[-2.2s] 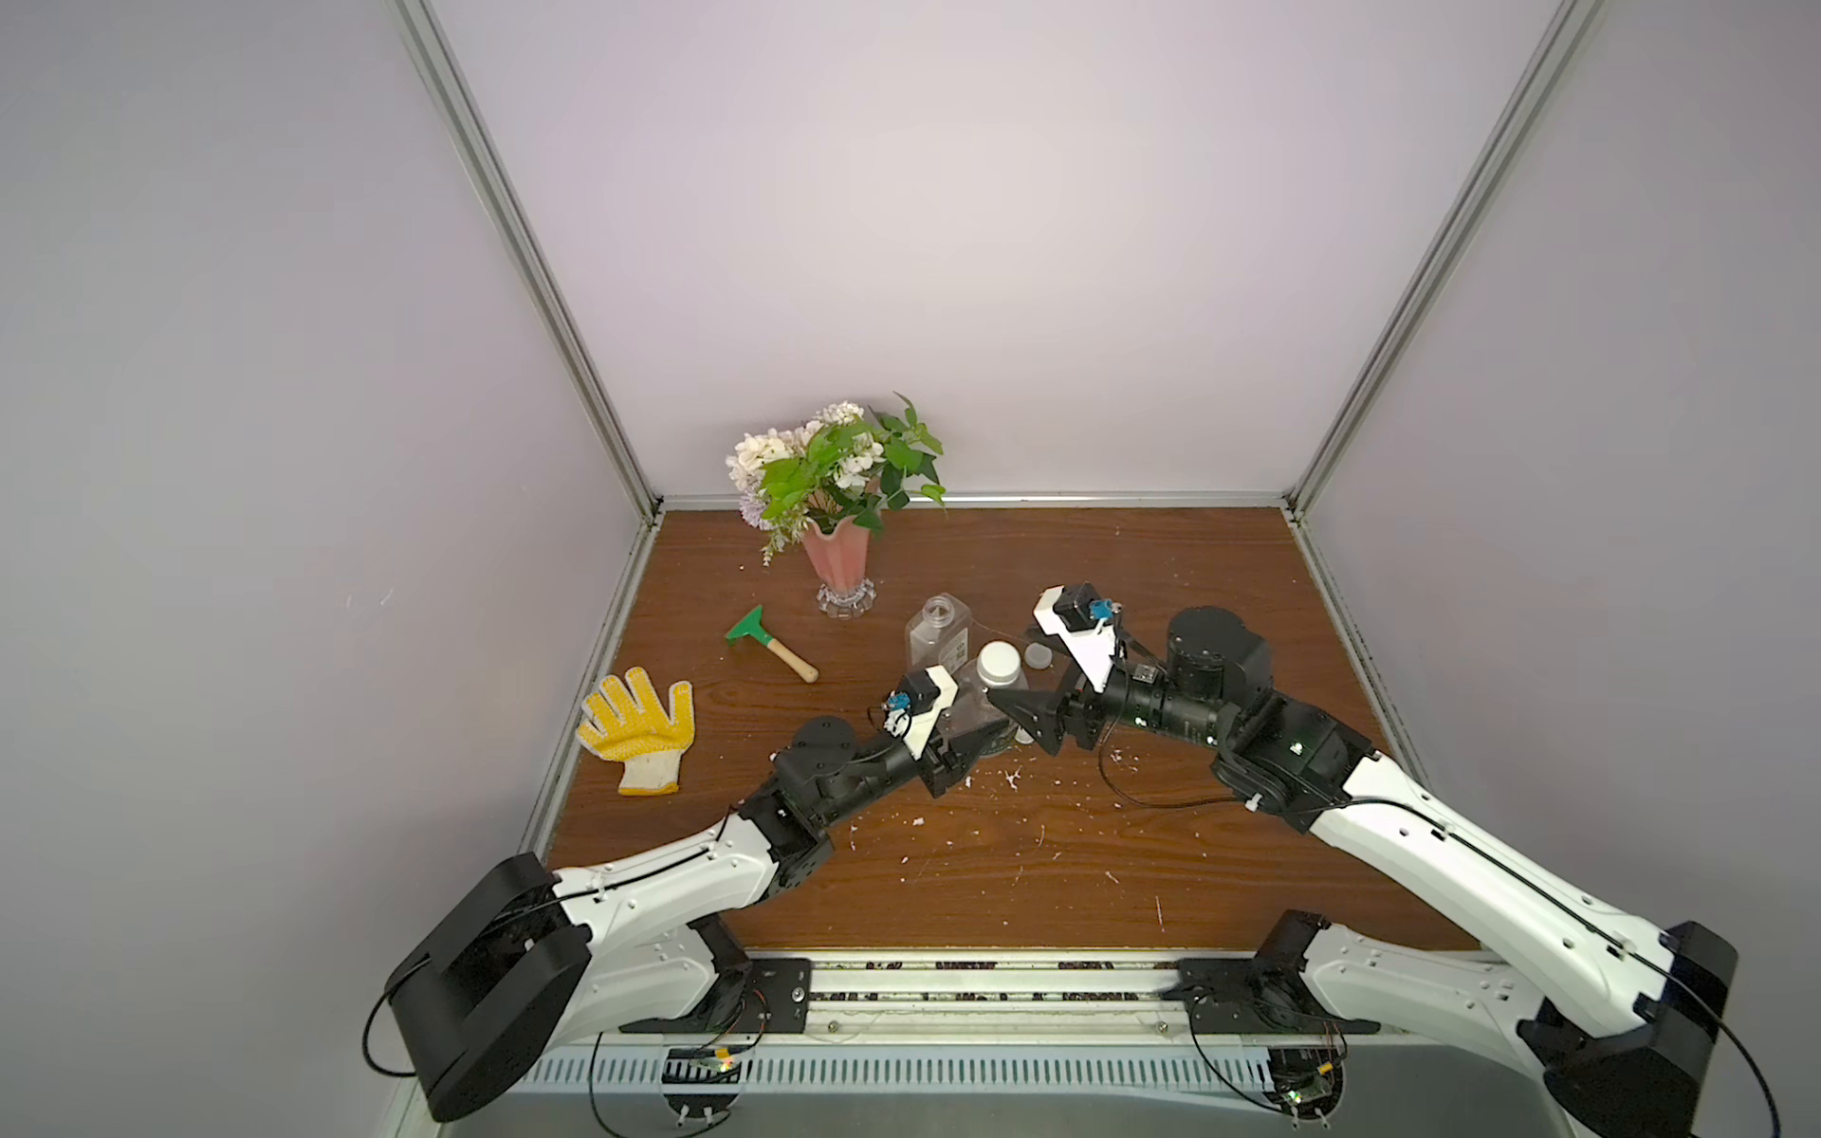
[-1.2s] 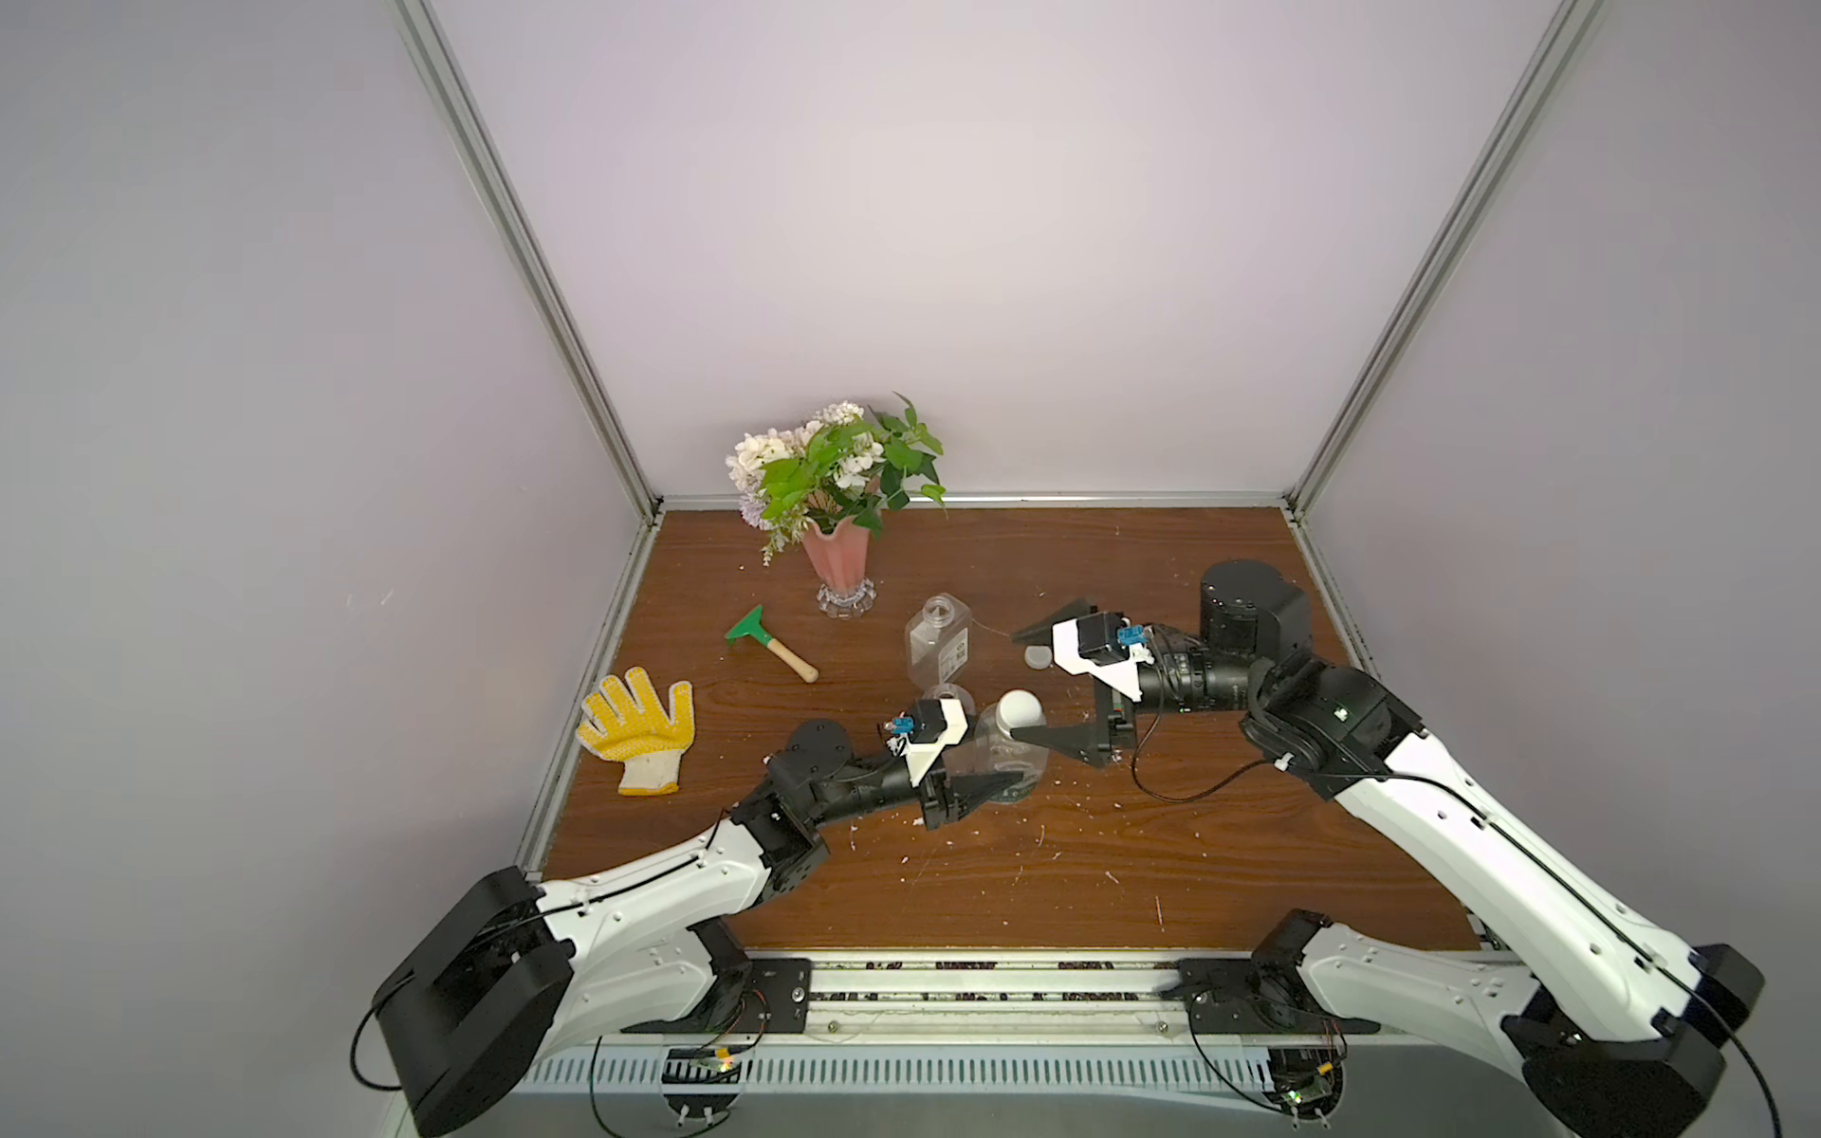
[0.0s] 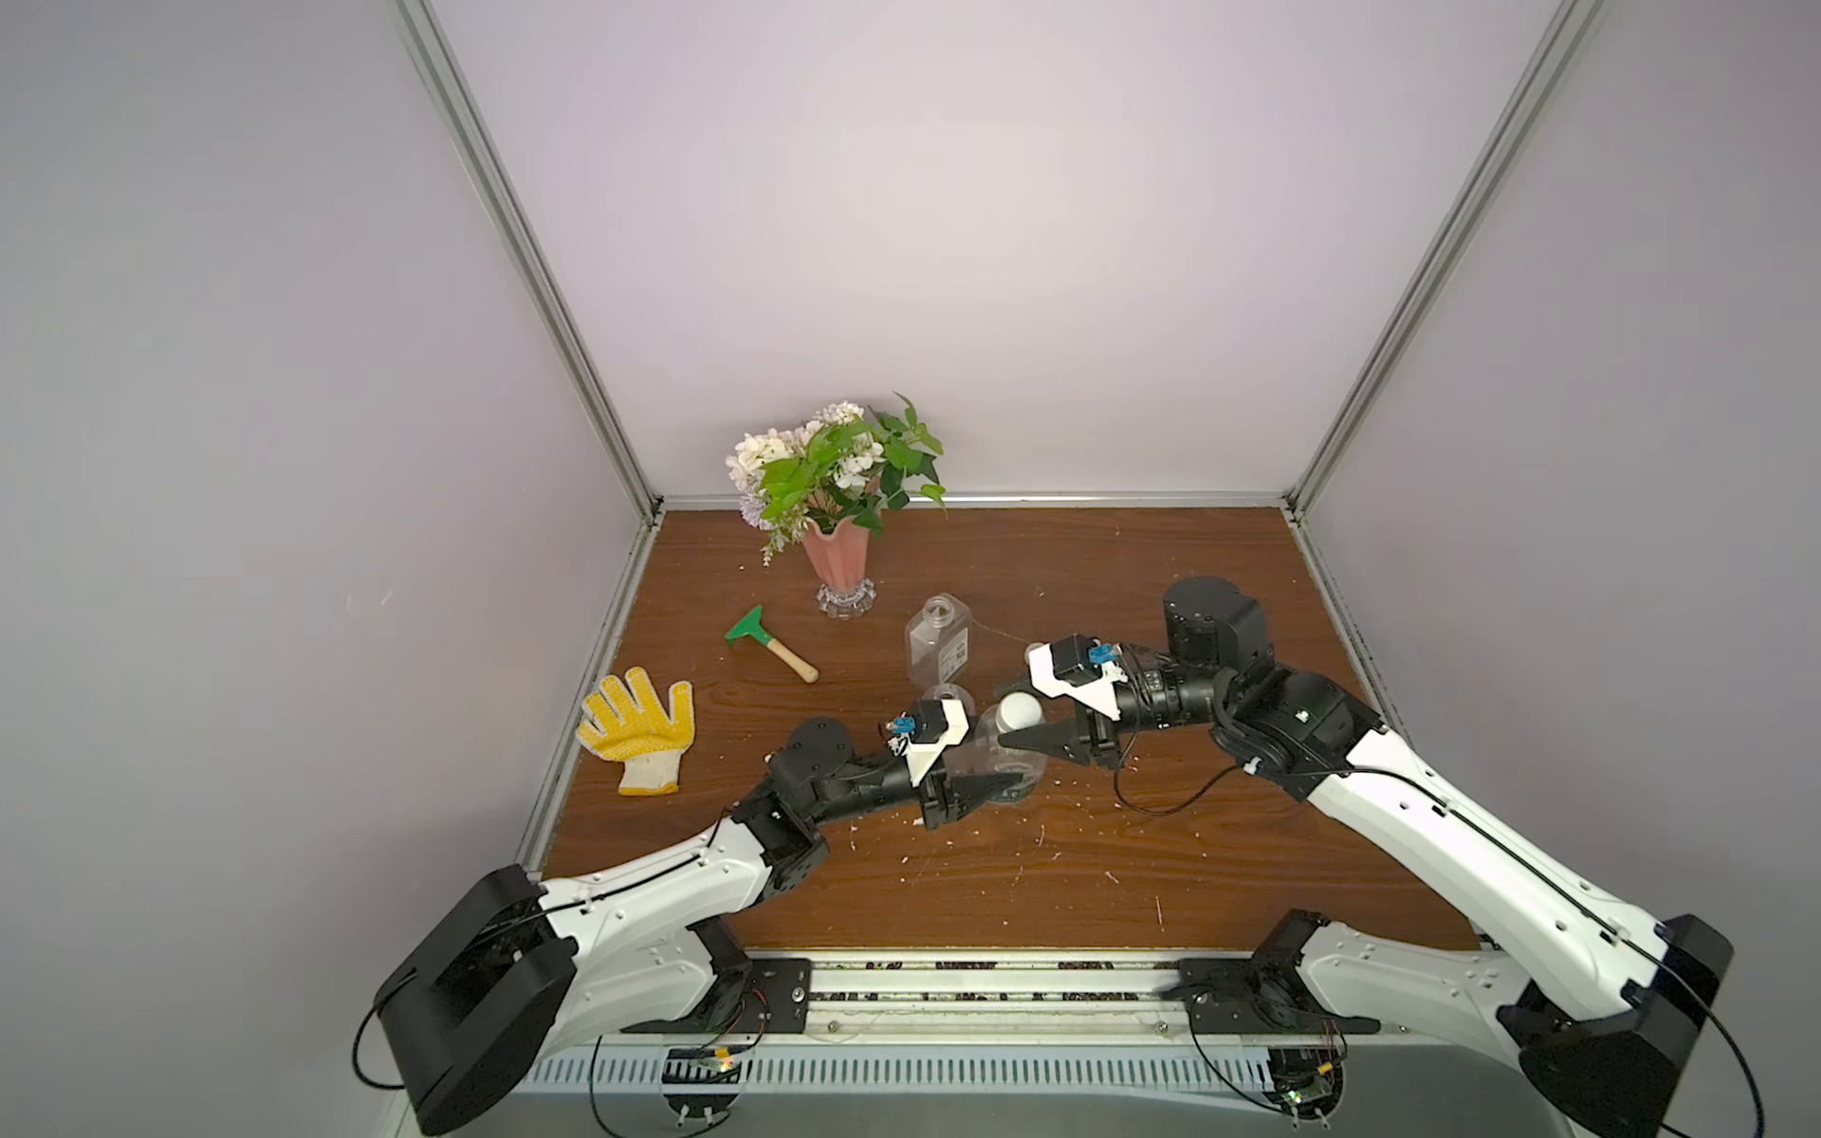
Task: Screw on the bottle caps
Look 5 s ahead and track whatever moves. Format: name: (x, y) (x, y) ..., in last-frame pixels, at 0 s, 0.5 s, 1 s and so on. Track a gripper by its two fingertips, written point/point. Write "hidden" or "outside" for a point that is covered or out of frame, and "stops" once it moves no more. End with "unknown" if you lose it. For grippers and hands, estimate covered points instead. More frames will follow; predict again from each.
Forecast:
clear bottle with dark base: (1010, 751) (1000, 737) (994, 726) (987, 706) (986, 708) (1004, 741) (1007, 748) (1002, 741) (995, 724) (991, 709) (990, 706)
white bottle cap: (1019, 711) (1013, 693) (1012, 681) (998, 662) (991, 668) (1009, 699) (1012, 705) (1009, 698) (1007, 677) (1004, 663) (1000, 662)
robot's left gripper: (1004, 728)/(1019, 774) (995, 715)/(1014, 757) (981, 701)/(1005, 738) (975, 689)/(1000, 723) (977, 694)/(1001, 731) (996, 723)/(1013, 767) (997, 723)/(1013, 767) (993, 717)/(1011, 760) (975, 699)/(999, 736) (971, 695)/(996, 729) (966, 683)/(992, 720)
robot's right gripper: (999, 741)/(995, 698) (990, 718)/(993, 680) (988, 688)/(1007, 660) (986, 692)/(1026, 643) (1022, 715)/(1053, 631) (995, 732)/(997, 653) (988, 729)/(987, 679) (985, 716)/(987, 677) (985, 678)/(1002, 650) (987, 664)/(1010, 644) (1014, 703)/(1056, 621)

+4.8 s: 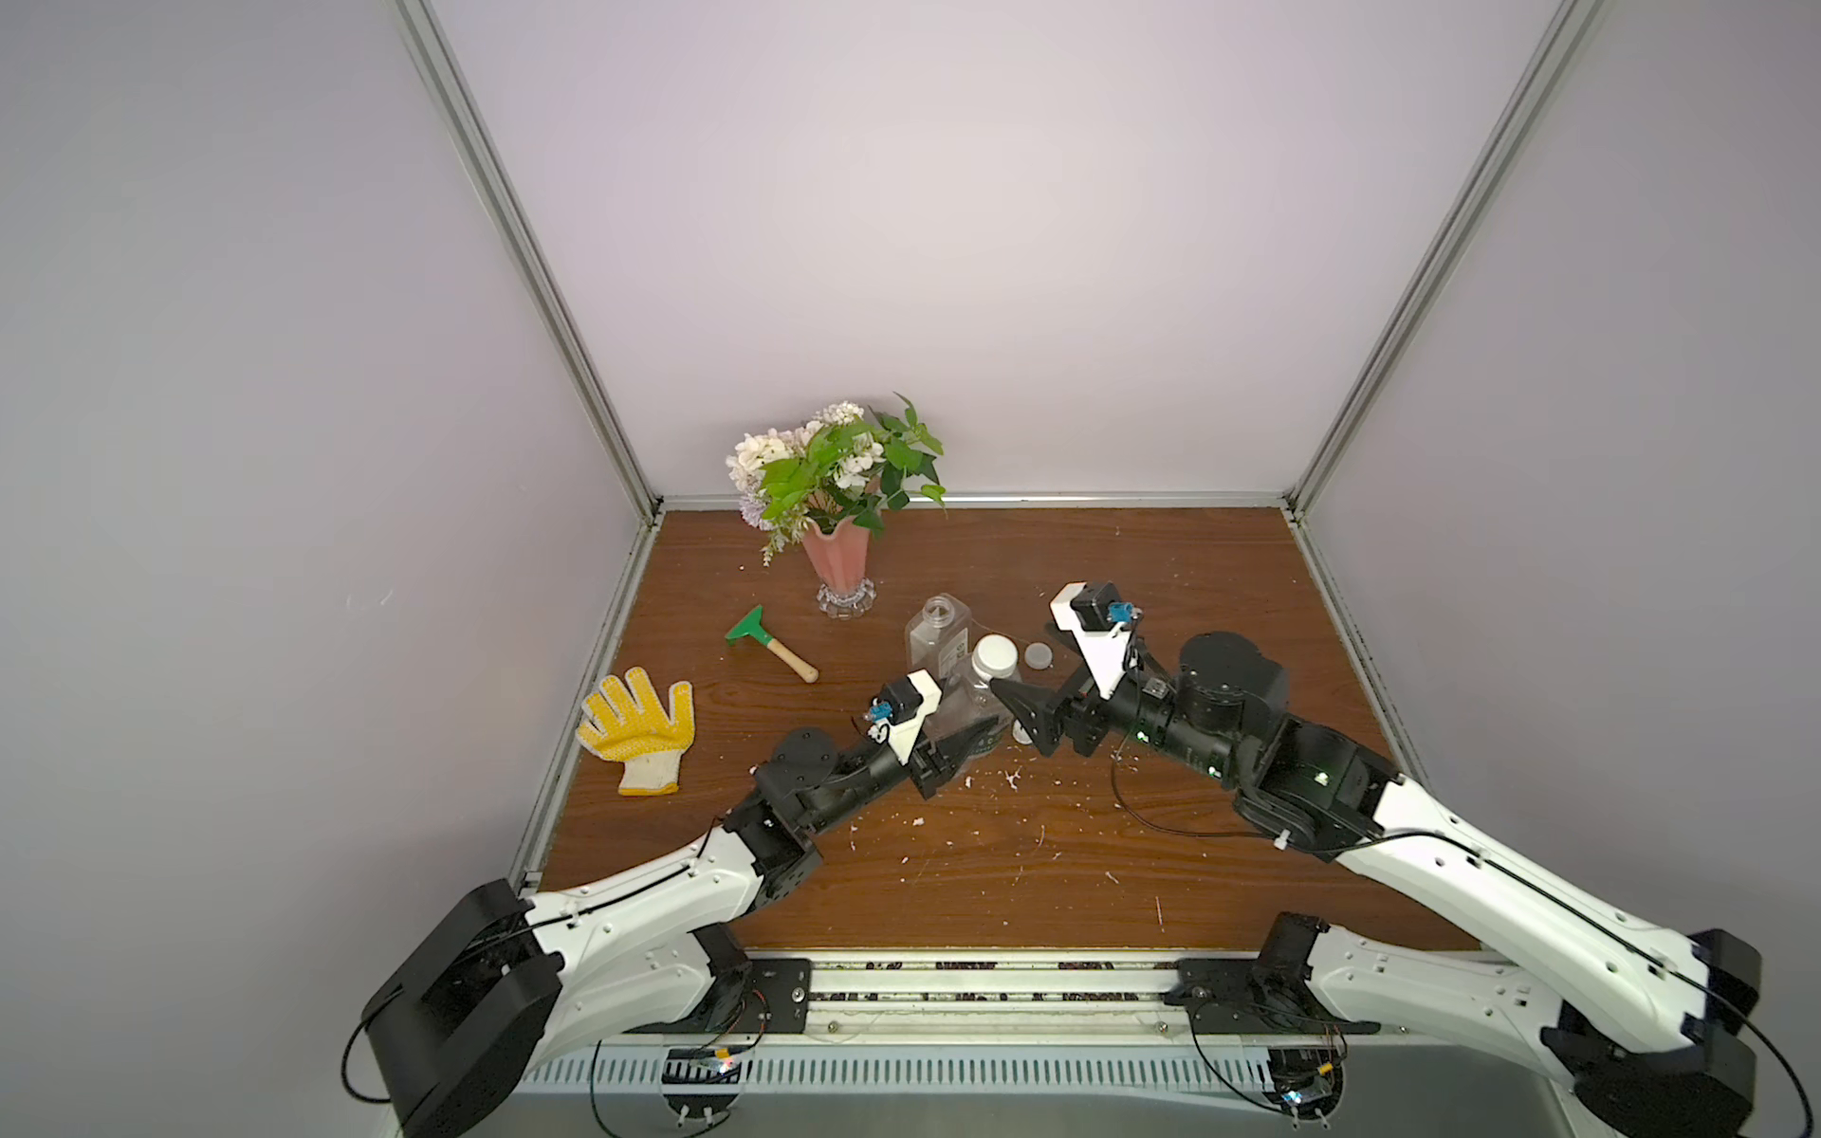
clear bottle with dark base: (987, 697) (994, 718) (1002, 740) (1006, 753) (999, 735) (992, 717) (993, 714) (1007, 733) stops
white bottle cap: (996, 654) (1005, 674) (1014, 693) (1020, 705) (1012, 688) (1004, 670) (1004, 669) (1017, 690) stops
robot's left gripper: (966, 681)/(993, 716) (992, 719)/(1008, 761) (1001, 735)/(1013, 778) (999, 731)/(1012, 774) (986, 713)/(1004, 751) (975, 700)/(997, 734) (973, 688)/(997, 723) (995, 711)/(1011, 752) stops
robot's right gripper: (993, 683)/(1044, 624) (1015, 742)/(1030, 643) (990, 736)/(992, 677) (989, 729)/(991, 687) (981, 691)/(993, 656) (973, 665)/(992, 637) (980, 686)/(1023, 614) (1032, 728)/(1032, 625) (1008, 729)/(1000, 656) (1005, 722)/(999, 671) (1002, 714)/(1000, 673)

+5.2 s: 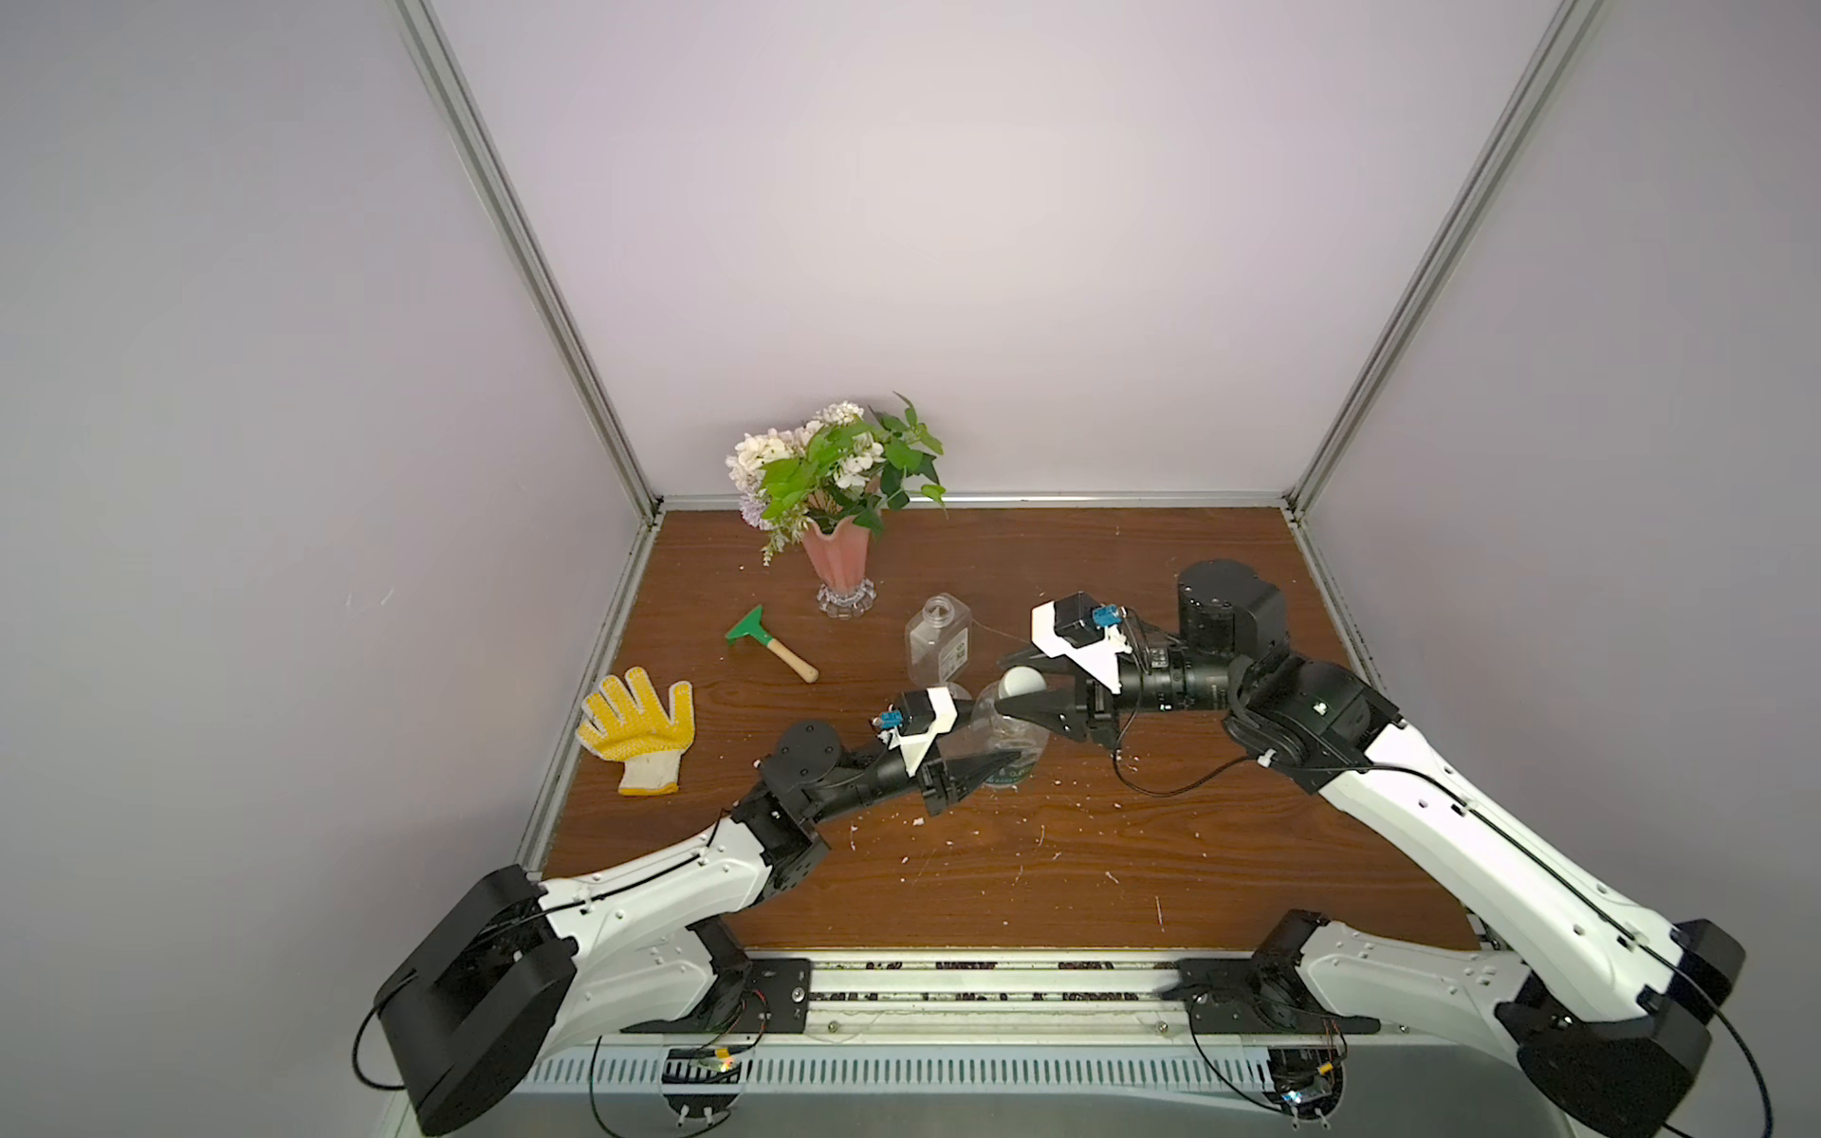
clear bottle with dark base: (1010, 734) (1002, 711) (1002, 697) (1006, 709) (1013, 729) (1014, 737) (1013, 737) (1008, 725) (1000, 707) (991, 690) (990, 684)
white bottle cap: (1021, 686) (1016, 660) (1013, 649) (1013, 663) (1020, 683) (1022, 690) (1021, 688) (1015, 675) (1006, 653) (995, 640) (992, 637)
robot's left gripper: (1000, 707)/(1016, 748) (992, 690)/(1012, 726) (990, 674)/(1013, 710) (989, 679)/(1011, 715) (1005, 709)/(1020, 750) (1007, 712)/(1020, 754) (1007, 712)/(1020, 753) (1000, 702)/(1017, 740) (989, 679)/(1010, 713) (985, 671)/(1008, 702) (977, 655)/(1002, 685)
robot's right gripper: (999, 699)/(1001, 660) (990, 661)/(1008, 634) (987, 672)/(1033, 613) (1029, 690)/(1057, 601) (1013, 709)/(1013, 627) (1006, 716)/(1003, 656) (1005, 710)/(1003, 667) (996, 694)/(999, 655) (973, 660)/(993, 629) (962, 641)/(992, 618) (978, 685)/(1038, 615)

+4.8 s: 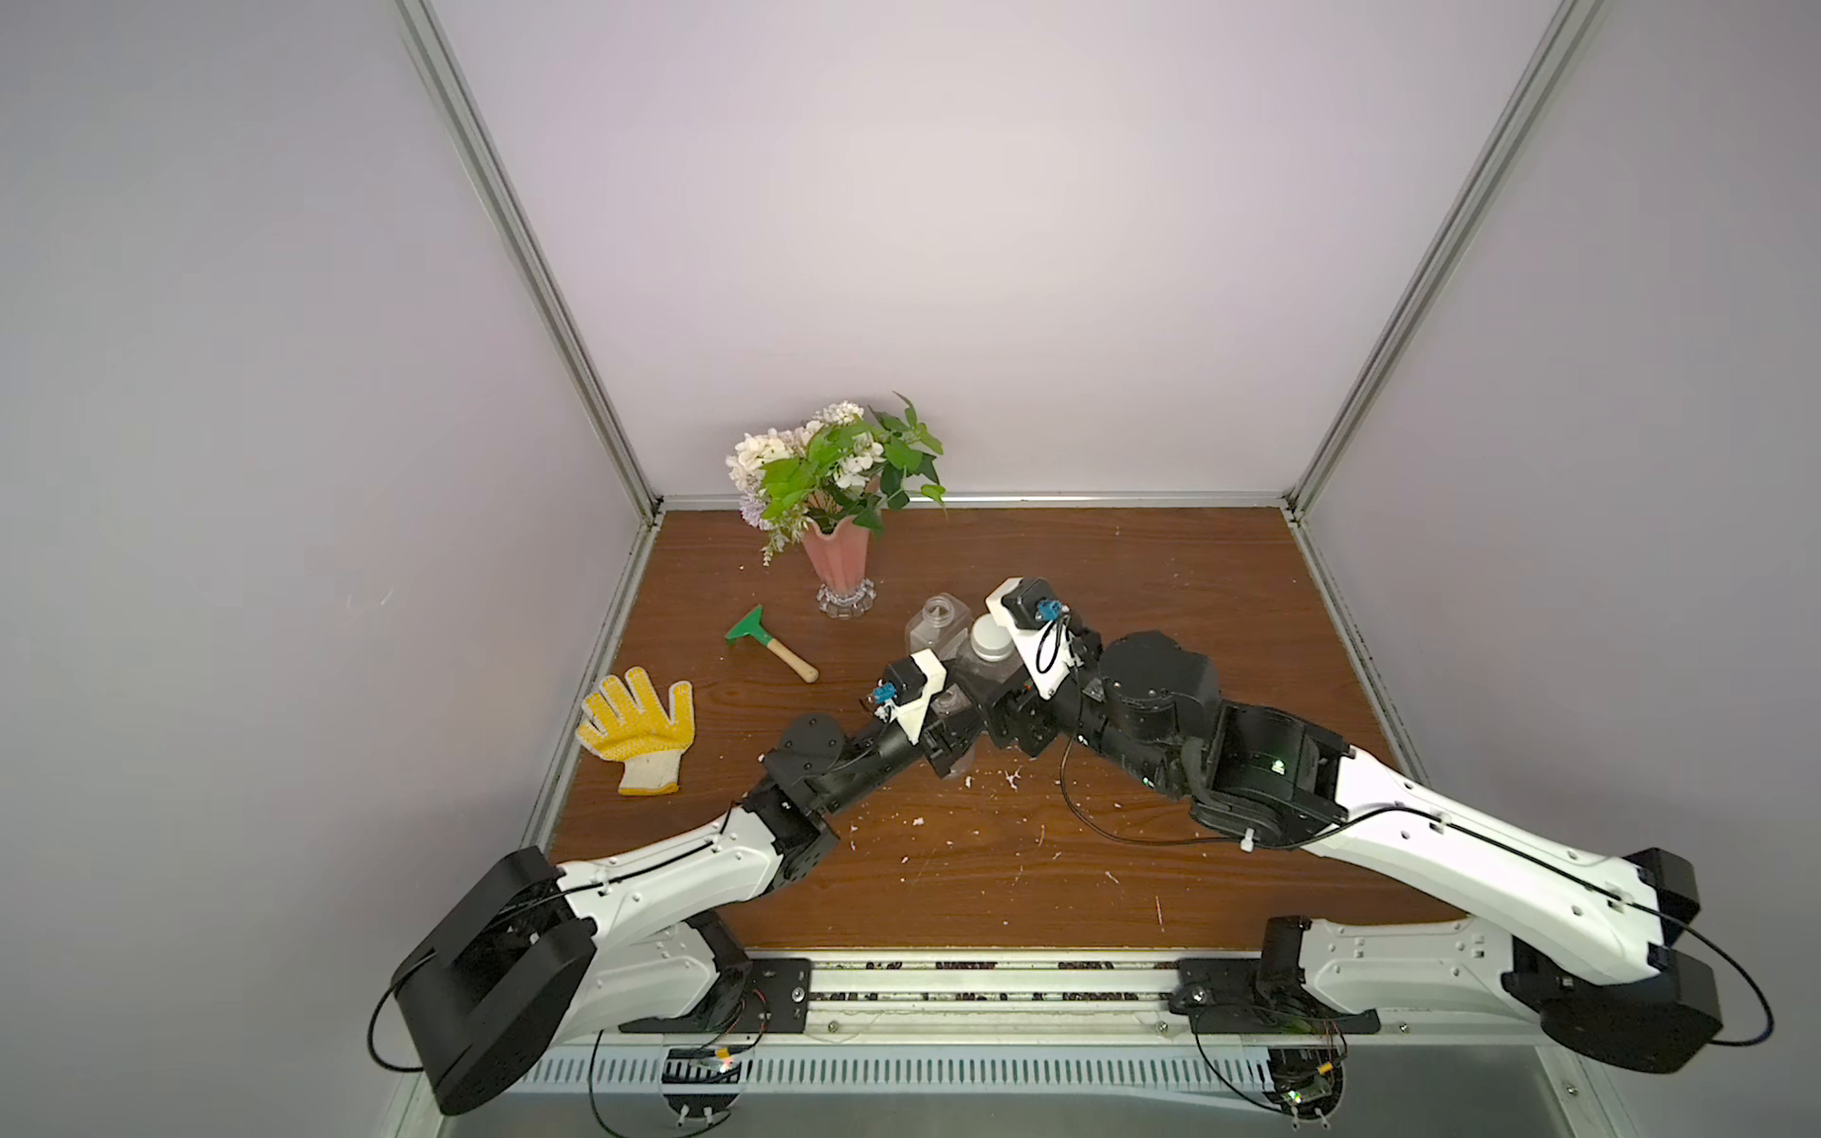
clear bottle with dark base: (987, 683) (993, 686) (1002, 707) (1012, 728) (1016, 737) (1012, 732) (1005, 715) (1002, 706) (1002, 706) (1042, 658) (1078, 606)
white bottle cap: (990, 634) (996, 640) (1008, 661) (1020, 683) (1024, 691) (1021, 685) (1014, 666) (1010, 657) (1008, 655) (1053, 610) (1091, 562)
robot's left gripper: (980, 659)/(1004, 690) (983, 667)/(1006, 699) (1004, 708)/(1019, 747) (1007, 713)/(1021, 752) (1008, 713)/(1022, 752) (1003, 706)/(1019, 743) (997, 695)/(1015, 730) (991, 683)/(1011, 716) (991, 683)/(1011, 716) (980, 671)/(1015, 727) (940, 659)/(990, 726)
robot's right gripper: (954, 670)/(1006, 621) (1038, 667)/(1085, 591) (998, 718)/(1000, 641) (997, 719)/(994, 664) (997, 712)/(996, 672) (990, 693)/(999, 657) (988, 675)/(1007, 638) (987, 680)/(1021, 614) (987, 678)/(1006, 643) (1001, 661)/(1020, 632) (1091, 550)/(1117, 531)

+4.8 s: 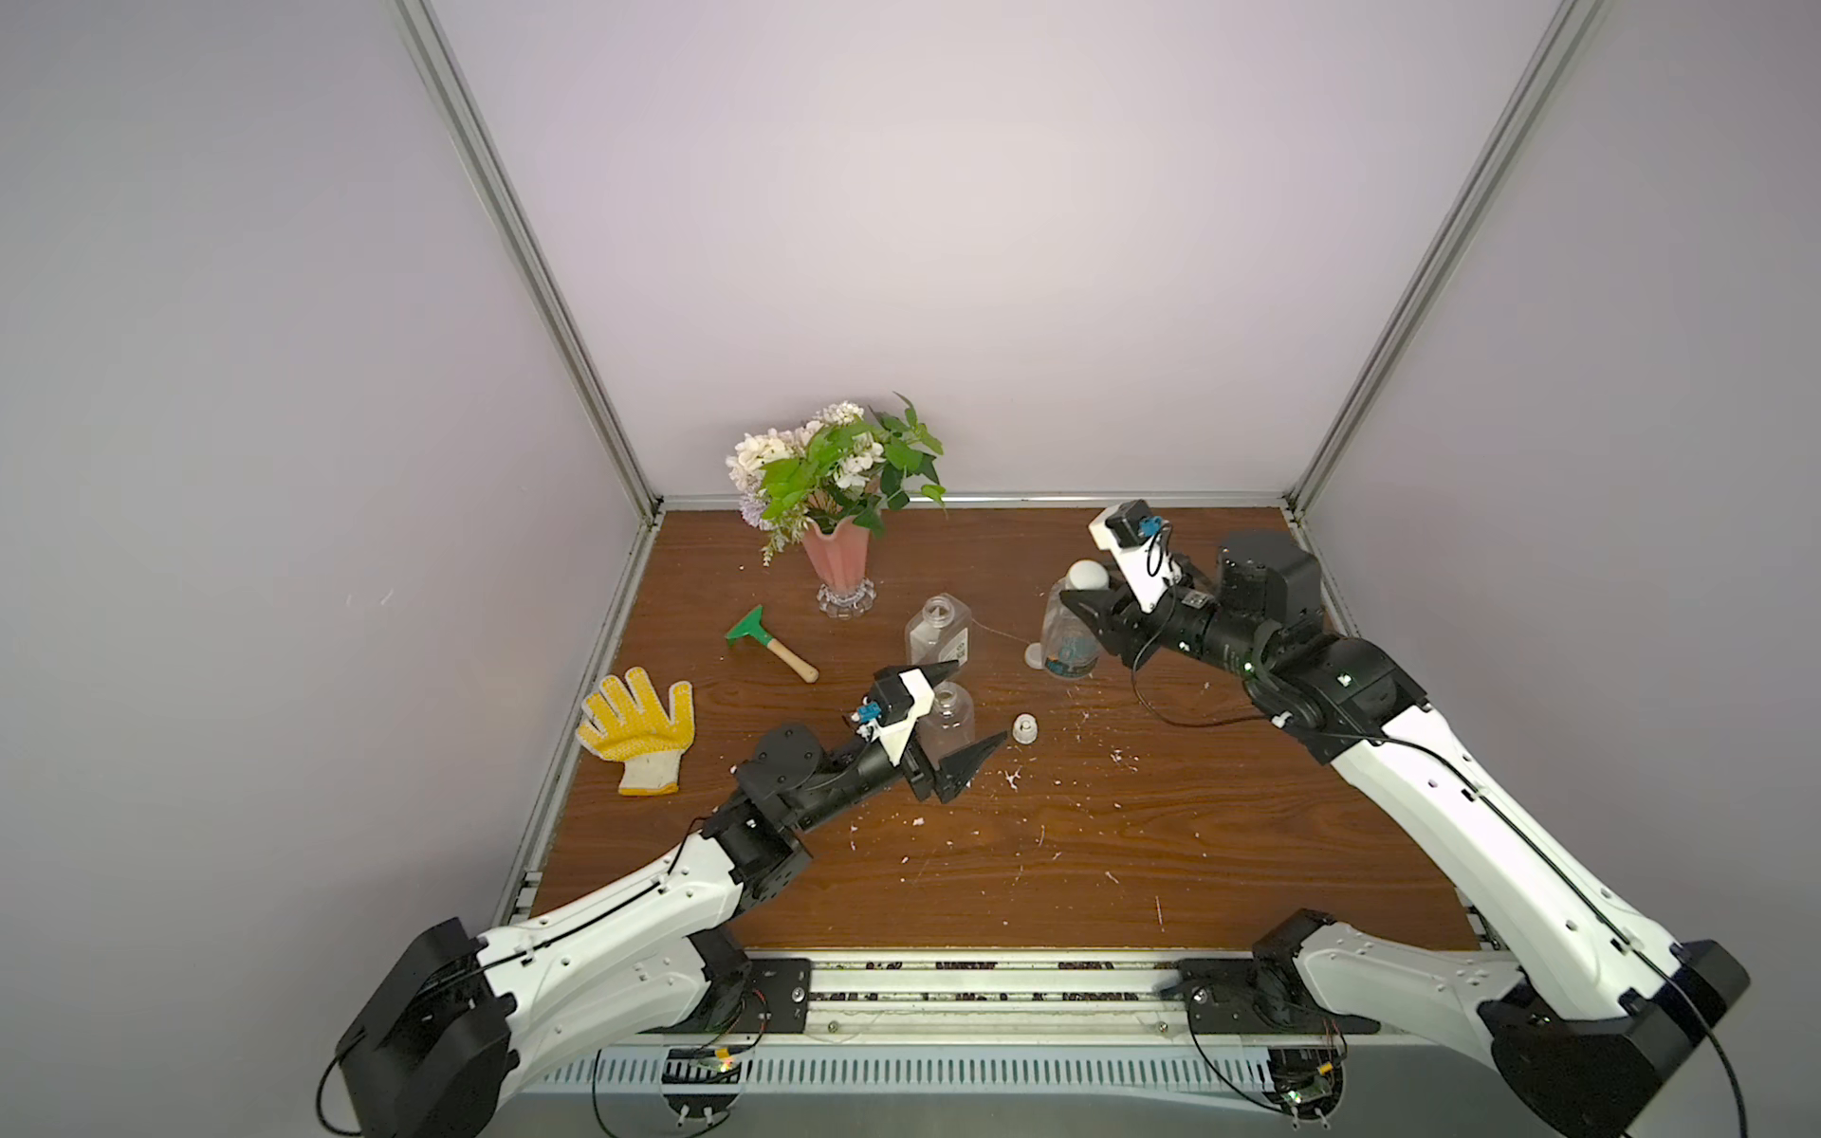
round clear bottle: (947, 728) (947, 728) (947, 728) (947, 728) (947, 728) (947, 728) (947, 727) (947, 722) (966, 719) (1014, 716) (1054, 715)
robot's left gripper: (958, 664)/(1002, 730) (911, 657)/(973, 717) (901, 663)/(964, 719) (896, 666)/(960, 720) (884, 666)/(950, 715) (811, 684)/(888, 699) (782, 703)/(859, 704) (780, 704)/(857, 704) (841, 695)/(912, 722) (973, 716)/(1018, 788) (1030, 698)/(1066, 764)
robot's right gripper: (1064, 591)/(1088, 568) (1070, 563)/(1094, 548) (1076, 581)/(1099, 568) (1080, 599)/(1103, 586) (1085, 598)/(1131, 573) (1012, 657)/(1055, 605) (942, 758)/(975, 693) (918, 722)/(953, 674) (940, 715)/(971, 672) (1015, 701)/(1054, 657) (1032, 711)/(1073, 672)

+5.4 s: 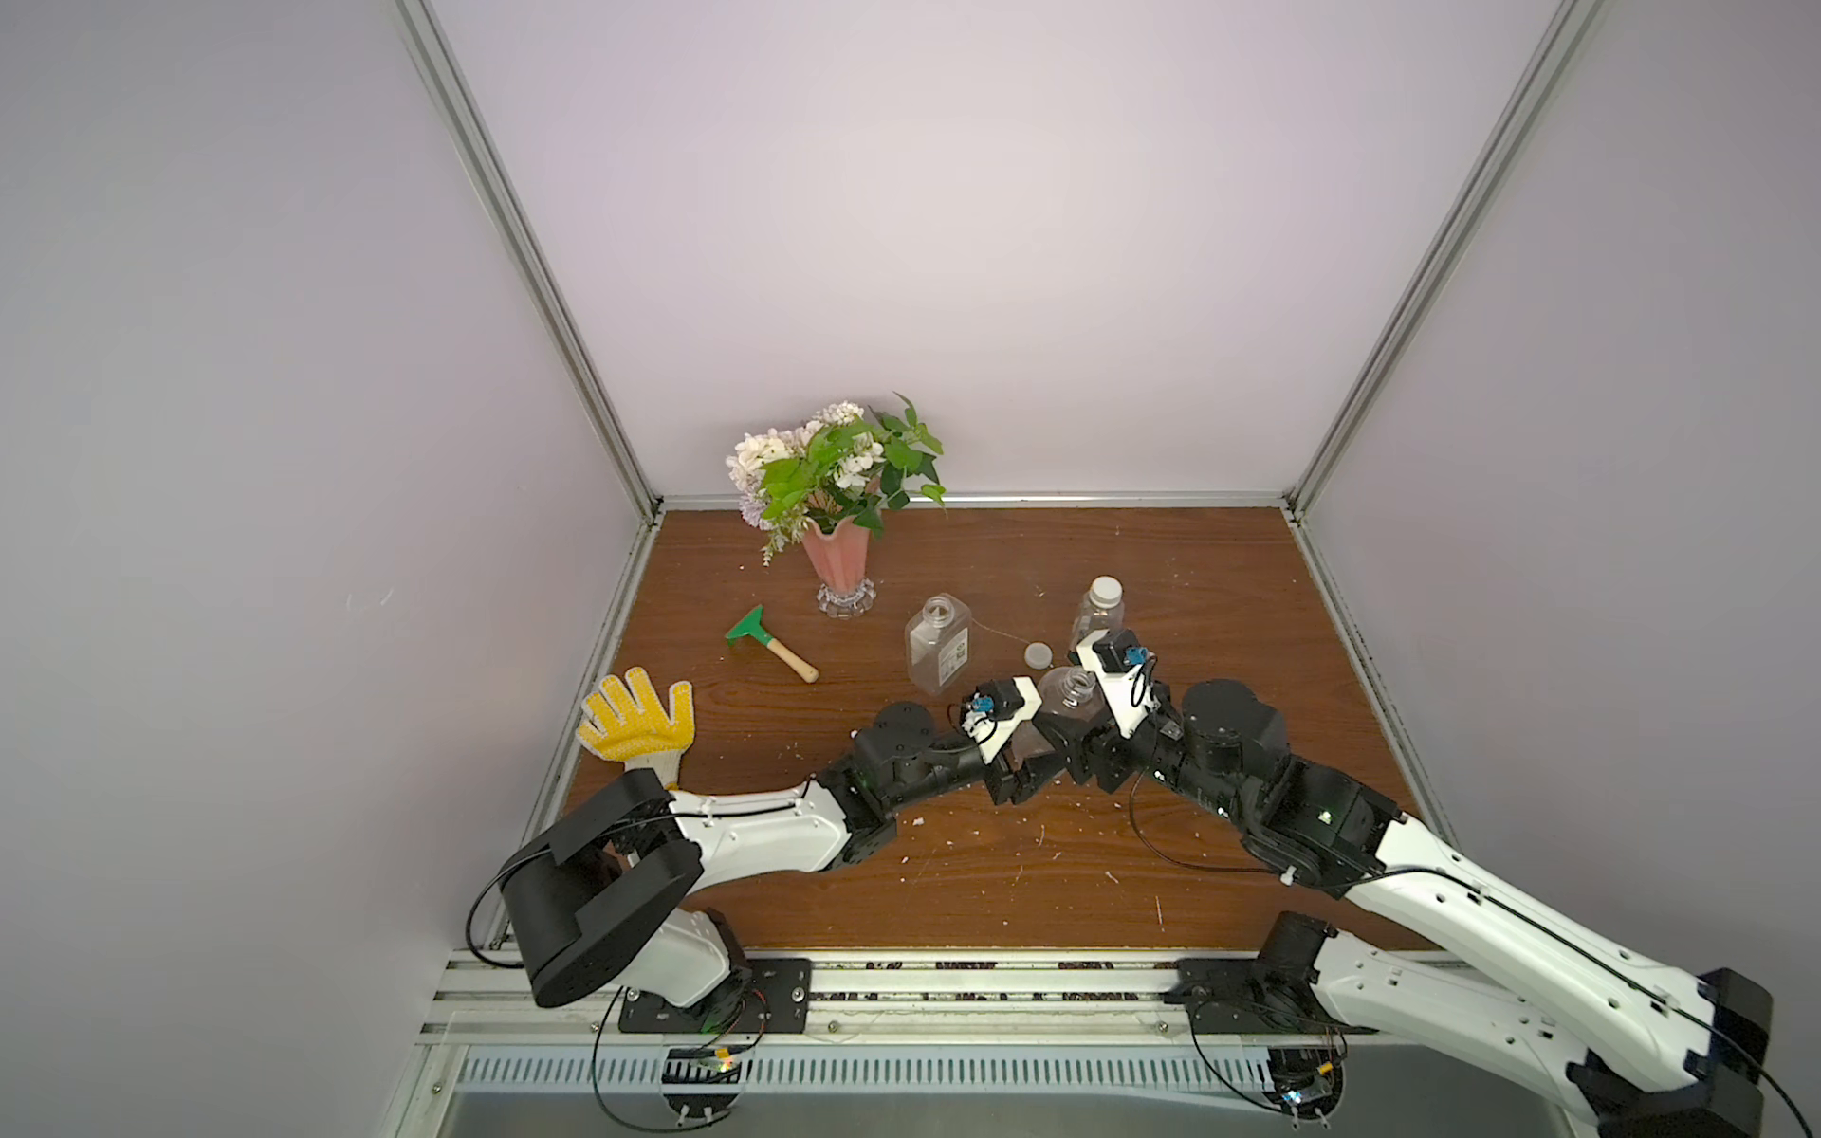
round clear bottle: (1059, 720) (1059, 720) (974, 694) (942, 703) (942, 706) (942, 706) (942, 706) (945, 708) (971, 717) (998, 725) (1019, 731)
small whitish bottle cap: hidden hidden (1024, 728) (1024, 728) (1024, 728) hidden hidden hidden hidden hidden (1027, 666)
robot's left gripper: (1054, 698)/(1081, 752) (1045, 699)/(1071, 741) (963, 680)/(992, 710) (929, 686)/(959, 714) (930, 689)/(958, 715) (931, 689)/(957, 714) (931, 689)/(957, 714) (938, 695)/(964, 721) (1002, 733)/(1021, 762) (1013, 722)/(1032, 752) (1015, 718)/(1034, 749)
robot's right gripper: (1033, 716)/(1074, 679) (1040, 718)/(1093, 668) (1078, 698)/(1144, 655) (1037, 764)/(1083, 736) (1005, 746)/(1035, 727) (1007, 735)/(1031, 722) (1007, 719)/(1025, 711) (1026, 708)/(1044, 698) (1051, 623)/(1071, 606) (1013, 664)/(1028, 643) (1007, 684)/(1021, 661)

